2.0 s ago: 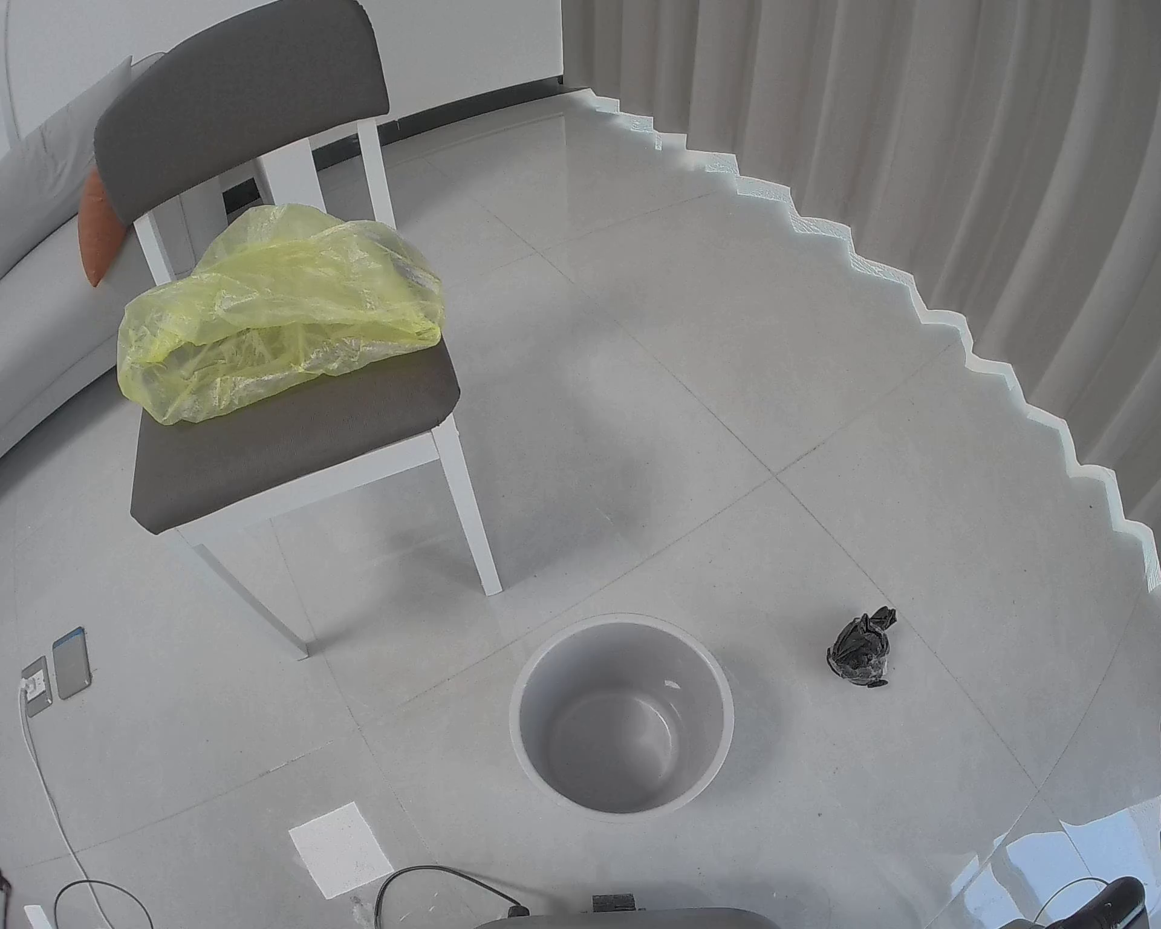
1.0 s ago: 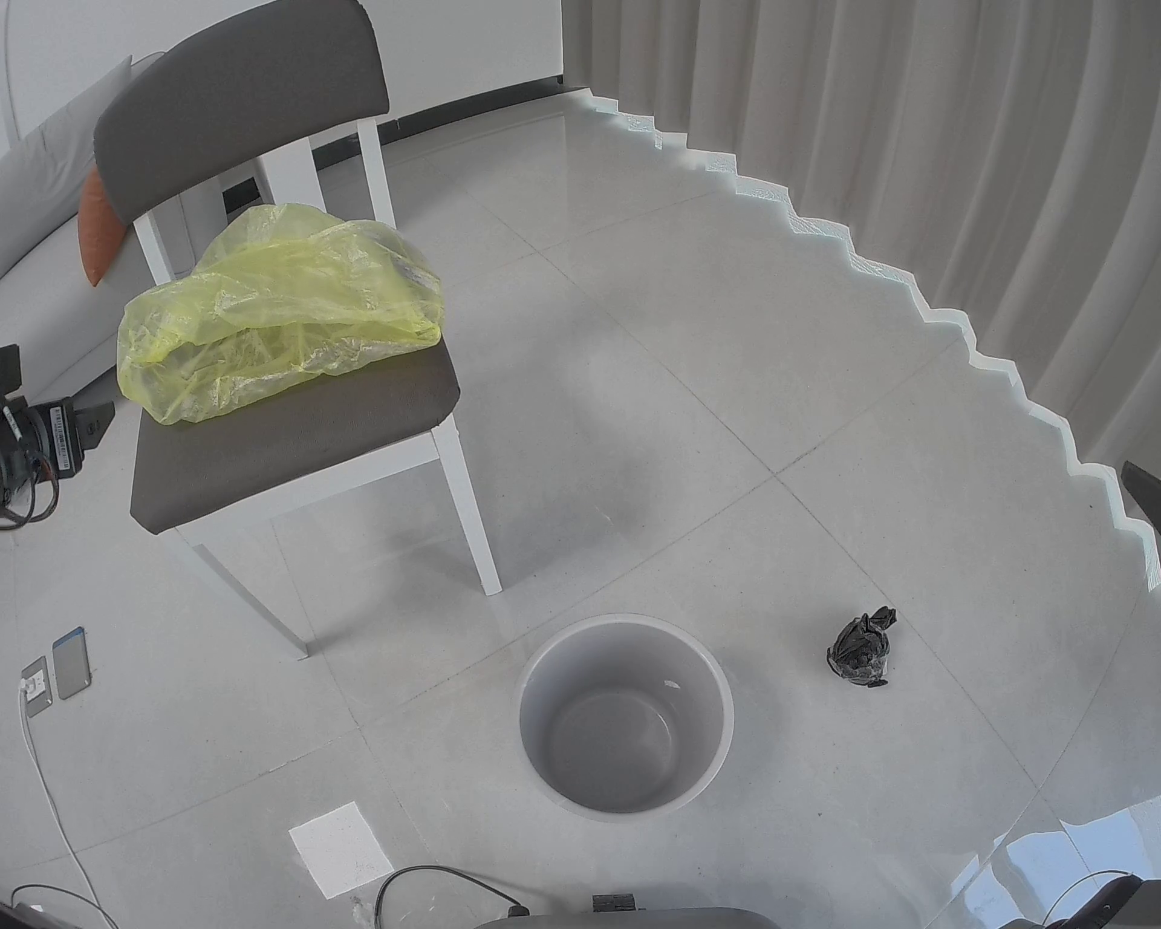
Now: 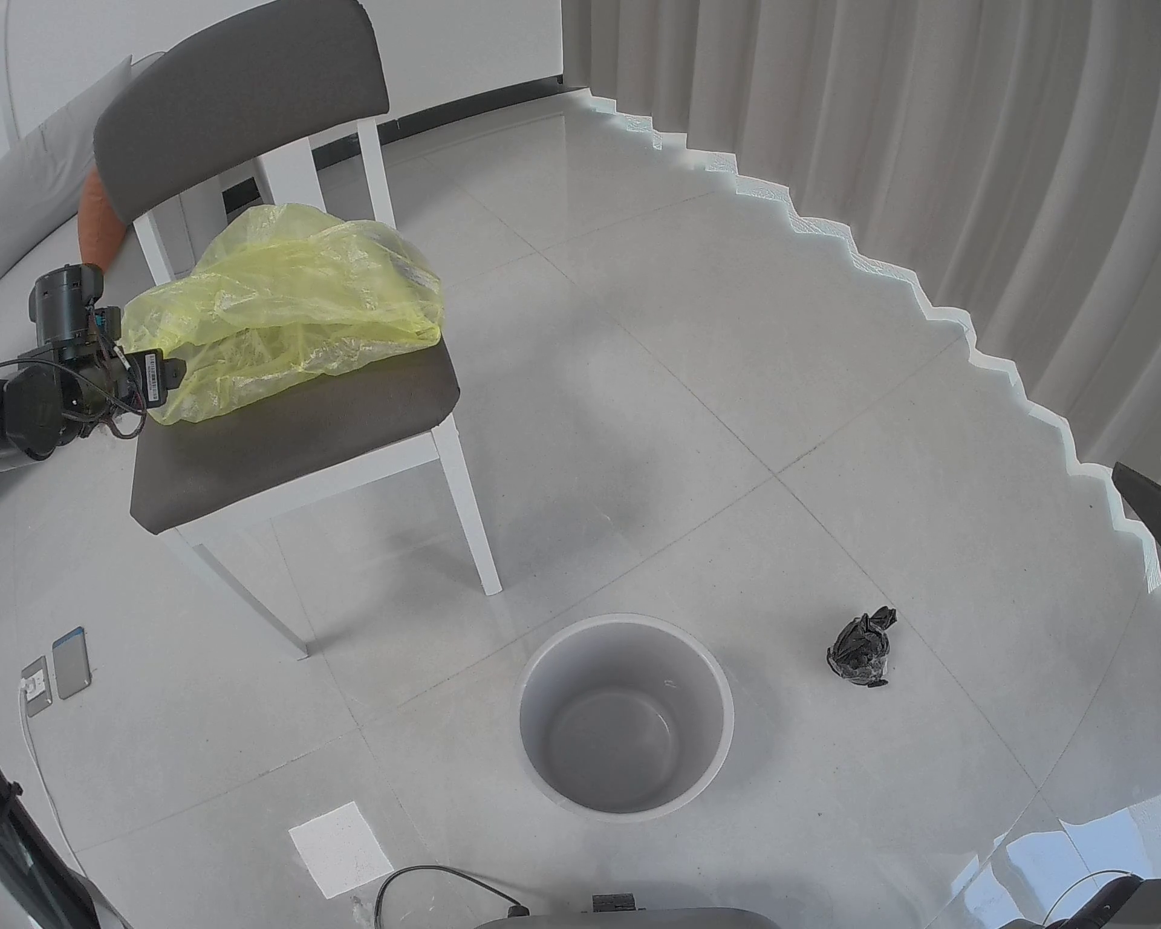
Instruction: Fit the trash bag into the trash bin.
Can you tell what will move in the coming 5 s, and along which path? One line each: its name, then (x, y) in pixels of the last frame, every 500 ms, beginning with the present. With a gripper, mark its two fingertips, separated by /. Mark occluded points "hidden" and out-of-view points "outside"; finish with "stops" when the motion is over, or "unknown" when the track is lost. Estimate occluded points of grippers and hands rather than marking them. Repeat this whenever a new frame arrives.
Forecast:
yellow plastic trash bag: (279, 316) (279, 316) (274, 316) (297, 293) (337, 288) (441, 345) (513, 346) (536, 342) (559, 338) (577, 343) (584, 365)
robot's left gripper: (110, 385)/(182, 375) (112, 386)/(180, 375) (143, 381)/(146, 380) (190, 281)/(194, 280) (209, 172)/(214, 174) (249, 194)/(253, 200) (304, 187)/(310, 193) (390, 172)/(397, 179) (430, 122)/(438, 128) (442, 43)/(452, 48) (415, 29)/(424, 34)
robot's right gripper: (1120, 465)/outside (1119, 467)/outside (1115, 475)/outside (1118, 461)/outside (1042, 386)/(1097, 374) (950, 355)/(1016, 338) (902, 381)/(969, 360) (820, 327)/(898, 311) (788, 402)/(869, 373) (783, 467)/(863, 431) (828, 464)/(853, 451)

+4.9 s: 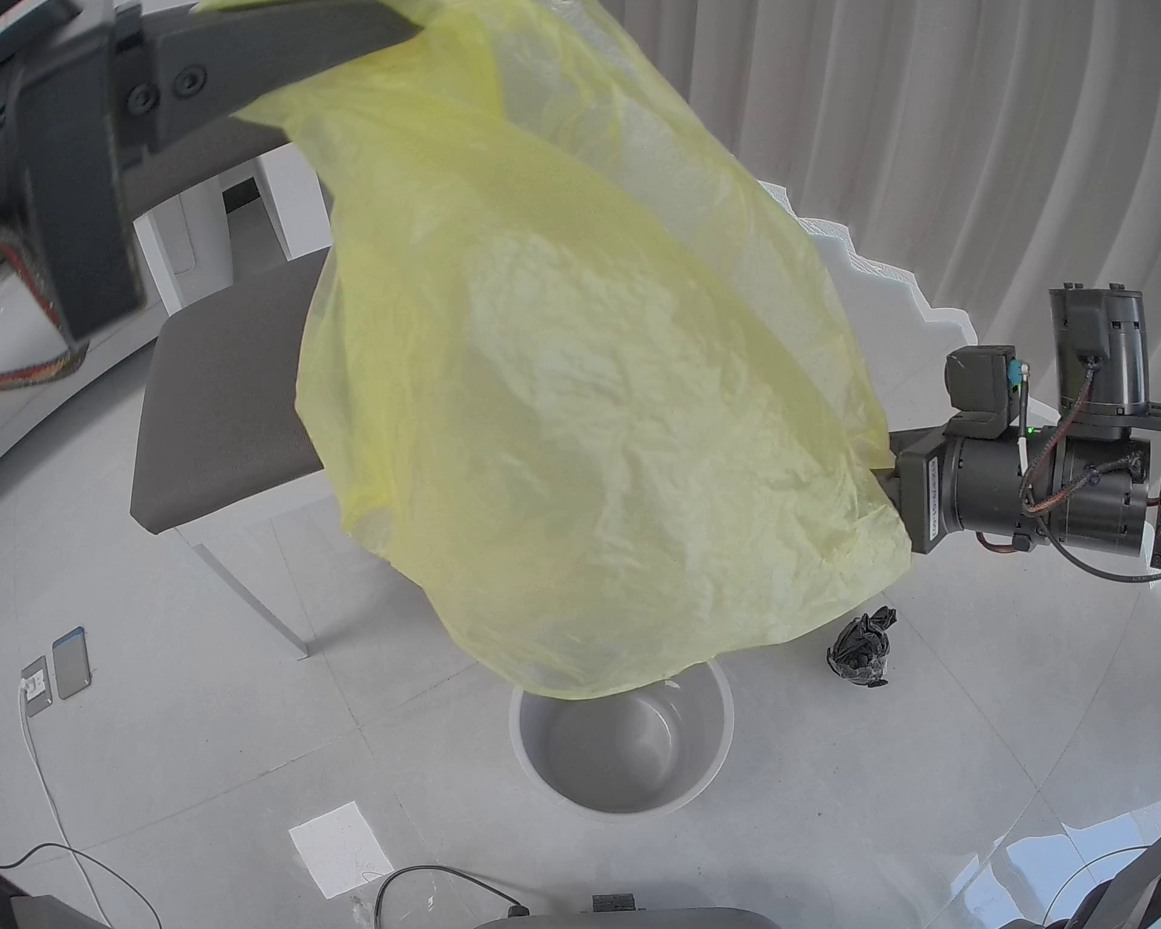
yellow plastic trash bag: (584, 357) (582, 396) (583, 445) (594, 538) (606, 630) (614, 693) (615, 712) (610, 703) stops
robot's left gripper: (414, 17)/(423, 21) (356, 156)/(364, 159) (374, 309)/(382, 310) (447, 596)/(454, 597) (477, 657)/(483, 658) (486, 679)/(491, 680) (473, 696)/(479, 697) (479, 698)/(484, 699) (453, 658)/(458, 659) (463, 636)/(468, 636) (472, 680)/(476, 680)
robot's right gripper: (799, 476)/(863, 444) (842, 473)/(846, 471) (818, 528)/(821, 526) (803, 583)/(807, 582) (763, 631)/(766, 630) (752, 678)/(755, 677) (767, 700)/(770, 699) (759, 705)/(762, 704) (742, 672)/(745, 671) (752, 667)/(755, 666) (742, 678)/(745, 676)

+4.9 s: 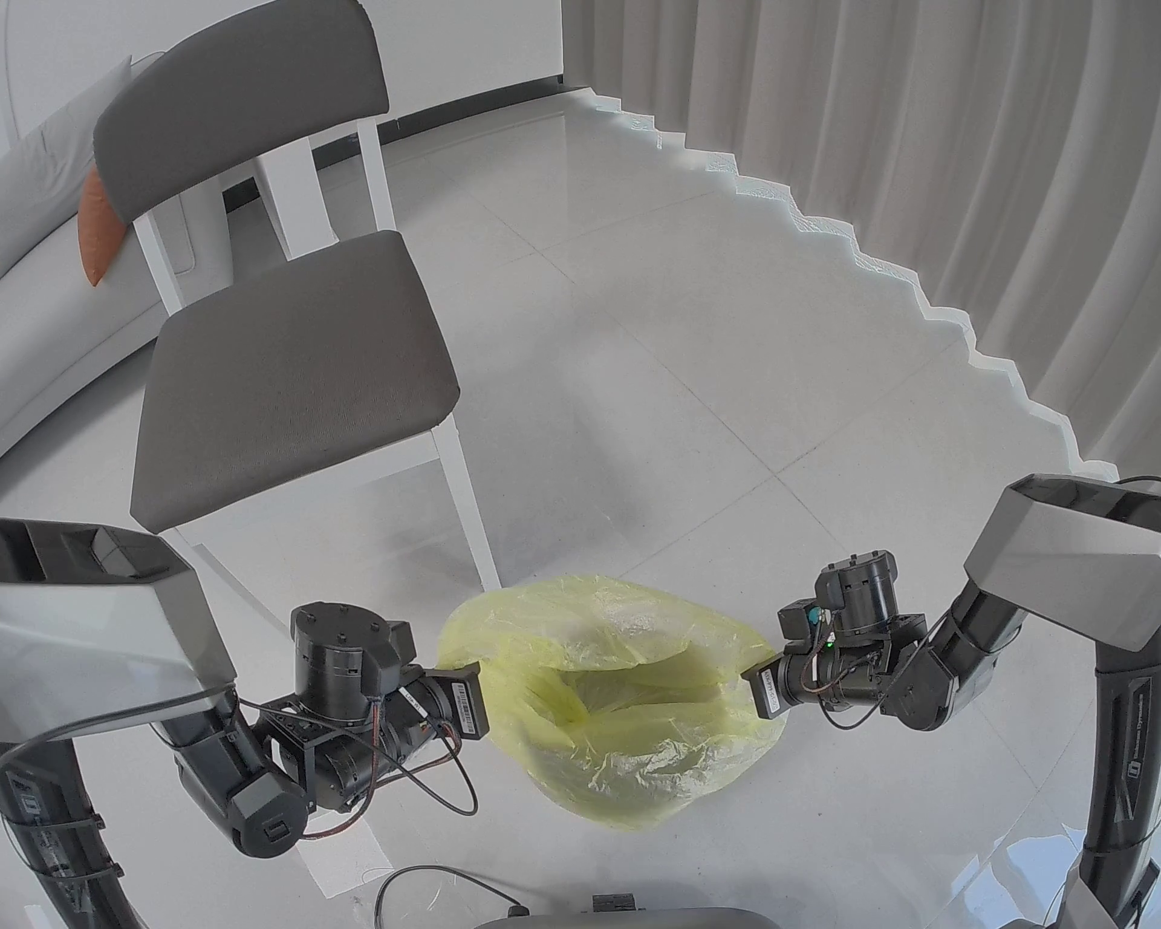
yellow plastic trash bag: (615, 697) (612, 711) (611, 719) (610, 722) (610, 726) (608, 729) (608, 726) (607, 715) (606, 711) (606, 732) (607, 733)
robot's left gripper: (473, 667)/(478, 668) (466, 703)/(471, 703) (469, 703)/(473, 703) (484, 711)/(489, 711) (497, 733)/(502, 733) (491, 740)/(496, 740) (490, 736)/(494, 737) (486, 713)/(491, 714) (480, 710)/(485, 710) (483, 736)/(487, 737) (485, 738)/(489, 738)
robot's right gripper: (743, 669)/(746, 668) (745, 695)/(748, 693) (739, 688)/(750, 681) (733, 691)/(796, 650) (696, 662)/(761, 612) (635, 661)/(699, 610) (668, 628)/(670, 626) (671, 607)/(674, 605) (676, 613)/(679, 611) (676, 640)/(679, 638) (662, 647)/(721, 605)

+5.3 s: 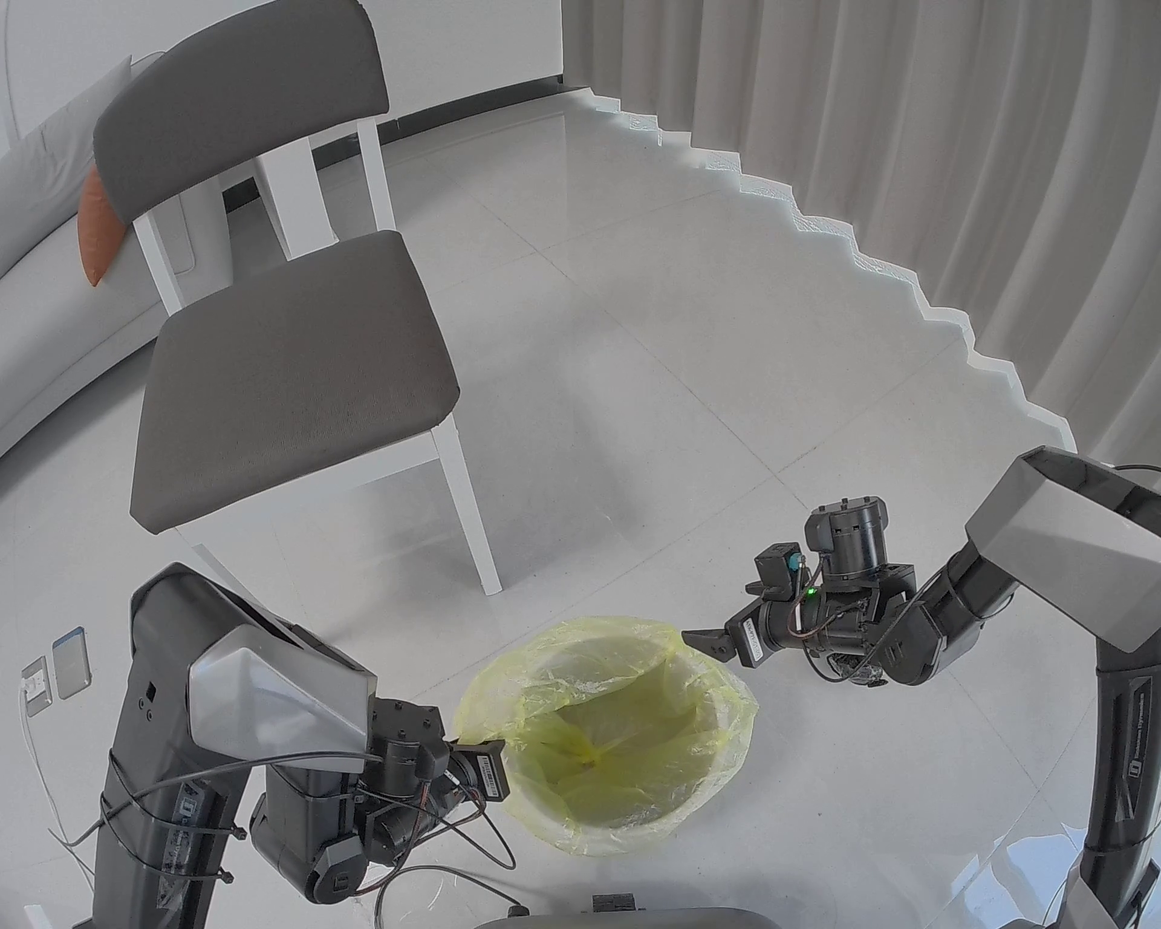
robot's left gripper: (481, 741)/(502, 741) (436, 752)/(518, 753) (416, 720)/(497, 716) (407, 707)/(485, 699) (419, 717)/(496, 712) (458, 715)/(462, 715) stops
robot's right gripper: (686, 632)/(747, 590) (737, 651)/(796, 613) (739, 710)/(795, 667) (728, 734)/(761, 706) (747, 724)/(749, 722) (749, 721)/(751, 719) (750, 720)/(752, 718) (746, 715)/(752, 710) (726, 734)/(779, 691) (723, 737)/(775, 691) (758, 719)/(811, 669)

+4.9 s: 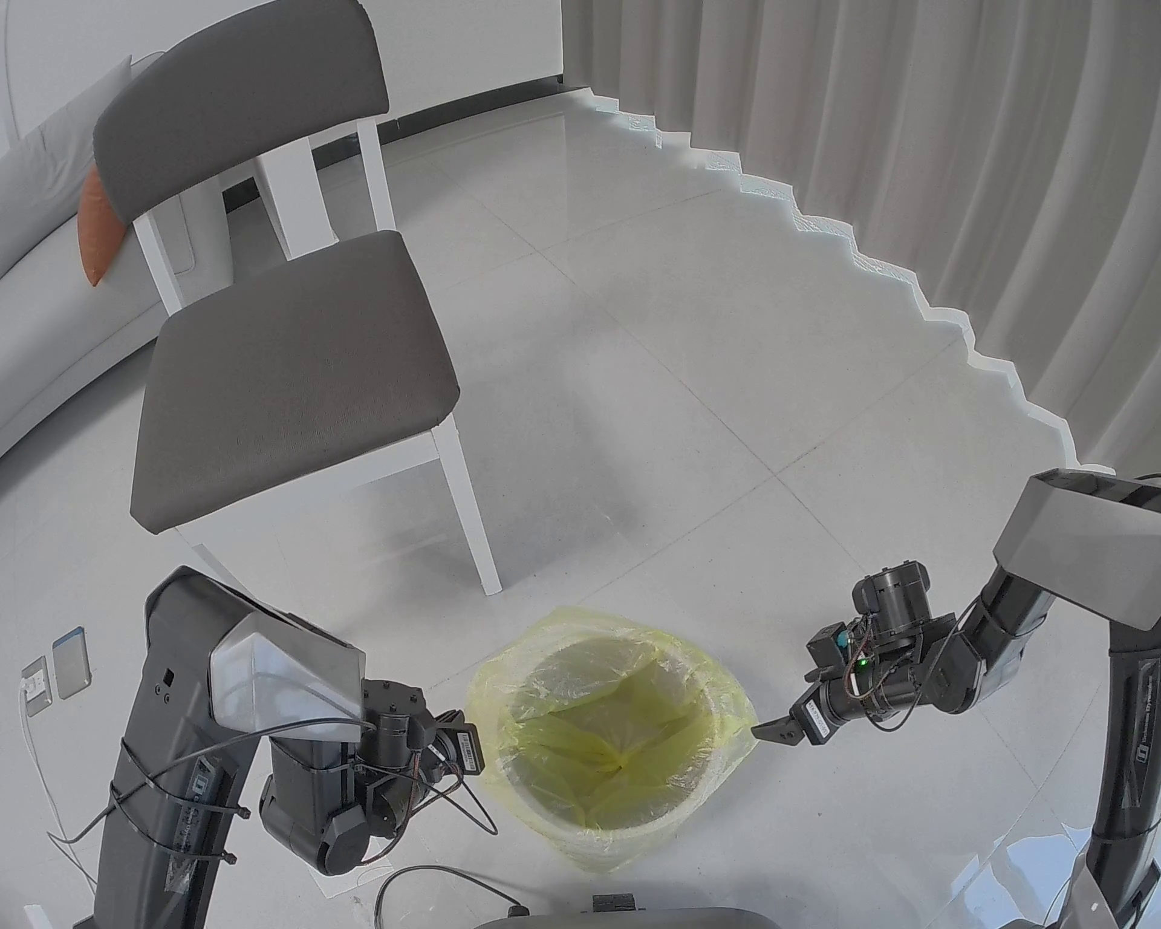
robot's left gripper: (458, 719)/(462, 719) (483, 720)/(487, 721) (444, 692)/(448, 692) (464, 662)/(468, 662) (473, 656)/(500, 656) (451, 665)/(532, 668) (444, 654)/(521, 656) (445, 654)/(520, 656) (436, 646)/(509, 646) (413, 640)/(487, 637) (395, 627)/(472, 624)
robot's right gripper: (755, 727)/(807, 678) (764, 689)/(818, 637) (770, 679)/(825, 626) (777, 686)/(832, 631) (776, 673)/(832, 618) (778, 667)/(835, 613) (788, 663)/(845, 610) (788, 669)/(845, 614) (786, 671)/(843, 617) (741, 678)/(797, 624) (725, 693)/(778, 645)

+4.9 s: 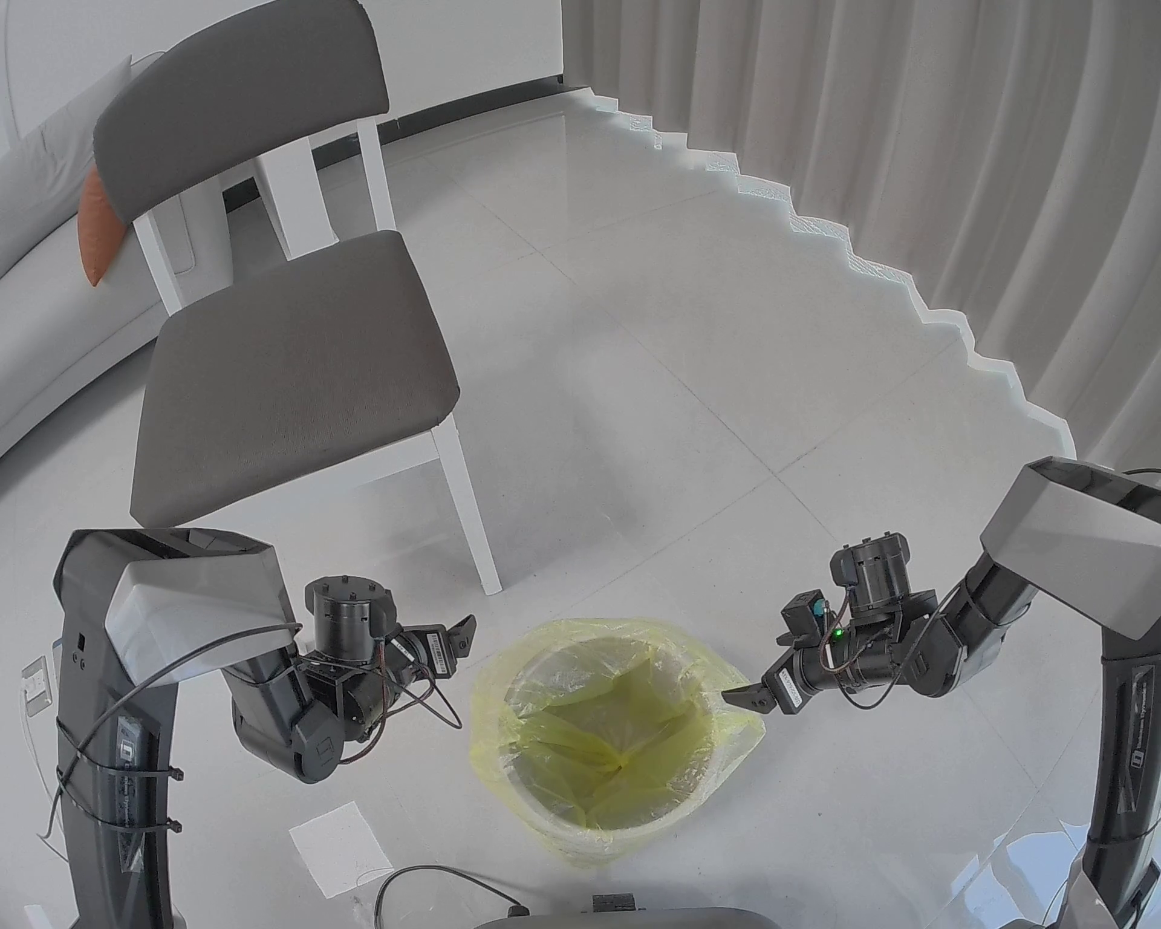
robot's left gripper: (397, 629)/(473, 625) (394, 653)/(475, 656) (399, 733)/(480, 744) (400, 724)/(478, 737) (424, 723)/(501, 737) (404, 710)/(482, 721) (382, 707)/(460, 717) stops
robot's right gripper: (726, 692)/(779, 642) (720, 687)/(771, 643) (711, 697)/(759, 651) (718, 696)/(766, 648) (721, 695)/(769, 645) (757, 685)/(806, 637) (836, 635)/(886, 597) (847, 619)/(895, 585) (844, 637)/(891, 605) (863, 641)/(874, 632) (875, 627)/(878, 625)

